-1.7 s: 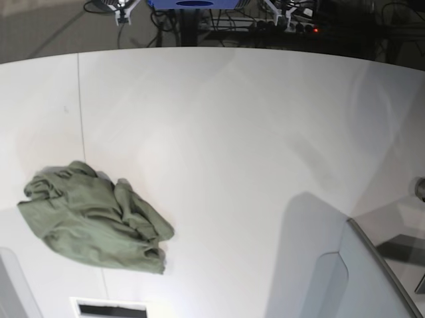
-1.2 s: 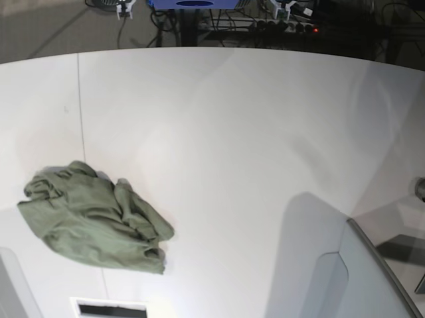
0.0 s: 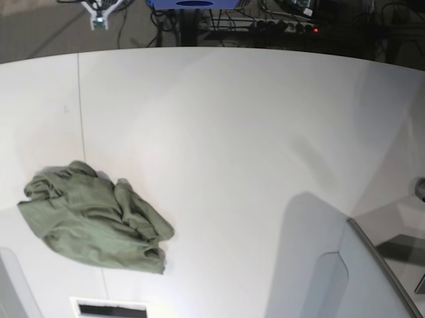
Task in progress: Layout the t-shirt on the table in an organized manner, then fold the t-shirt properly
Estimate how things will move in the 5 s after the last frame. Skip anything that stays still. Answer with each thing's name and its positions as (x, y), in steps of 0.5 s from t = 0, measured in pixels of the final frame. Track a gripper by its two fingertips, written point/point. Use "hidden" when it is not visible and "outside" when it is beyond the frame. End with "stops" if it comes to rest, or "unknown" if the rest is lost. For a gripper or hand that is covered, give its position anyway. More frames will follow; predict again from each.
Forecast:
green t-shirt: (96, 221) (96, 221) (96, 221) (96, 221) (96, 221) (97, 222) (98, 222) (100, 223) (102, 204) (106, 177) (113, 157)
robot's left gripper: outside (315, 39)/(315, 39) (309, 138)/(309, 138) (316, 157)/(314, 157) (317, 158)/(315, 158) (316, 156)/(315, 156) (316, 156)/(315, 156) (316, 157)/(315, 157) (316, 157)/(315, 158) (318, 161)/(316, 161) (318, 165)/(316, 165)
robot's right gripper: (116, 1)/(116, 1) (93, 93)/(90, 93) (51, 195)/(39, 187) (80, 230)/(67, 216) (76, 209)/(63, 196) (77, 212)/(65, 199) (74, 207)/(74, 206) (77, 210)/(76, 210) (86, 192)/(85, 191) (111, 118)/(111, 118) (126, 96)/(115, 84)

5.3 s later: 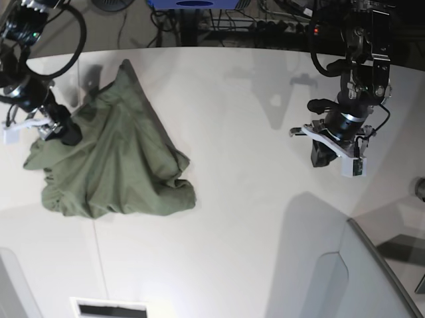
green t-shirt: (113, 157) (115, 159) (119, 165) (123, 176) (110, 179) (93, 179) (64, 174) (93, 191) (119, 211) (74, 195) (74, 195)
robot's left gripper: (318, 164)/(317, 164) (349, 139)/(347, 139) (351, 136)/(350, 136) (354, 136)/(353, 136) (275, 169)/(274, 168) (283, 154)/(281, 153) (319, 146)/(318, 146) (320, 153)/(319, 152) (323, 142)/(321, 142) (318, 146)/(317, 145) (313, 148)/(311, 148)
robot's right gripper: (78, 144)/(67, 127) (68, 142)/(66, 136) (96, 173)/(96, 173) (164, 245)/(163, 245) (145, 197)/(145, 197) (5, 233)/(5, 232) outside (155, 285)/(154, 285) outside outside (88, 216)/(64, 211)

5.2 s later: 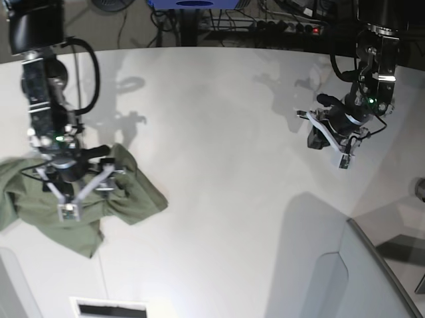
green t-shirt: (74, 195) (74, 195) (74, 195) (74, 194) (70, 182) (68, 176) (68, 176) (74, 169) (93, 149) (110, 134) (110, 134)
robot's left gripper: (313, 146)/(311, 145) (313, 145)/(311, 145) (313, 145)/(311, 145) (313, 146)/(312, 145) (313, 146)/(311, 145) (310, 147)/(309, 147) (310, 148)/(308, 147) (310, 147)/(309, 146) (286, 160)/(285, 159) (260, 167)/(259, 167) (302, 139)/(301, 138)
robot's right gripper: (109, 197)/(80, 197) (111, 164)/(75, 169) (87, 174)/(58, 177) (65, 164)/(65, 164) (8, 134)/(7, 134) (16, 144)/outside (104, 155)/(93, 156) (121, 160)/(120, 160) (170, 102)/(170, 102) (95, 115)/(93, 115) (55, 121)/(32, 105)

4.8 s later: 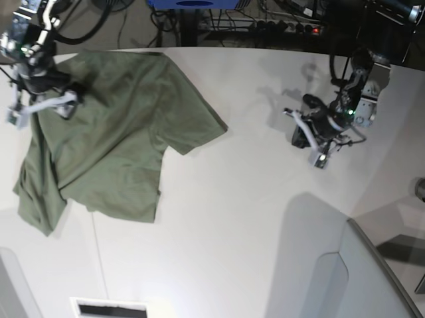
green t-shirt: (110, 134) (110, 134) (110, 134) (111, 137) (113, 142) (114, 142) (114, 142) (114, 142) (114, 142) (115, 144) (132, 155)
robot's left gripper: (295, 146)/(294, 145) (300, 137)/(298, 137) (299, 136)/(297, 136) (290, 136)/(289, 135) (297, 136)/(296, 135) (295, 141)/(294, 140) (200, 218)/(183, 205) (182, 225)/(152, 206) (181, 193)/(151, 178) (163, 175)/(140, 161) (177, 206)/(176, 206)
robot's right gripper: (72, 121)/(48, 106) (52, 148)/(28, 133) (71, 172)/(71, 172) (108, 190)/(107, 189) (168, 206)/(167, 206) (167, 209)/(166, 208) (74, 171)/(53, 158) (54, 146)/(32, 131) stops

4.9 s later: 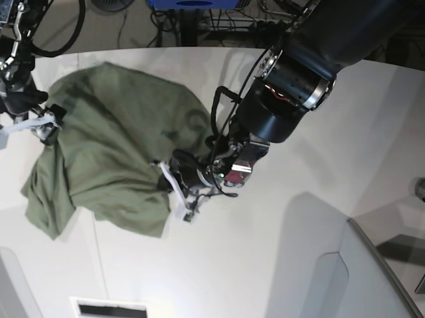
green t-shirt: (119, 150) (184, 176) (195, 170) (201, 164) (204, 163) stops
robot's left gripper: (165, 187)/(164, 187) (240, 204)/(239, 203) (257, 173)/(256, 172) (258, 171)/(256, 170) (264, 166)/(262, 165) (281, 193)/(258, 185) (260, 167)/(220, 145) (238, 103)/(204, 83) (237, 63)/(211, 55) (256, 65)/(233, 68) (232, 88)/(211, 98)
robot's right gripper: (53, 146)/(30, 131) (94, 139)/(68, 131) (141, 120)/(109, 115) (143, 118)/(126, 107) (145, 131)/(138, 125) (134, 146)/(133, 145) (138, 147)/(137, 146) (137, 141)/(136, 140) (136, 136)/(135, 135) (136, 133)/(135, 132) (132, 133)/(131, 132)

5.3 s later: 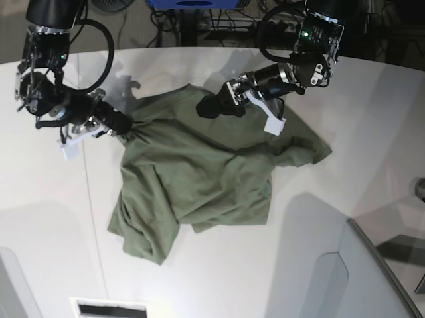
green t-shirt: (206, 163) (206, 163) (206, 163) (206, 163) (206, 163) (206, 163) (206, 163) (206, 163) (207, 162) (209, 176) (209, 190)
robot's left gripper: (224, 98)/(205, 110) (218, 94)/(198, 105) (226, 80)/(214, 75) (218, 132)/(202, 93) (206, 107)/(203, 70) (199, 112)/(191, 77) (203, 118)/(199, 101) (204, 108)/(204, 106) (190, 123)/(190, 121) (205, 163)/(205, 161) (319, 264)/(318, 263)
robot's right gripper: (129, 133)/(127, 132) (129, 134)/(127, 133) (129, 135)/(127, 133) (129, 137)/(128, 136) (129, 137)/(128, 136) (130, 137)/(128, 136) (130, 137)/(129, 136) (130, 139)/(129, 138) (130, 139)/(129, 138) (122, 177)/(120, 177) (187, 243)/(184, 243)

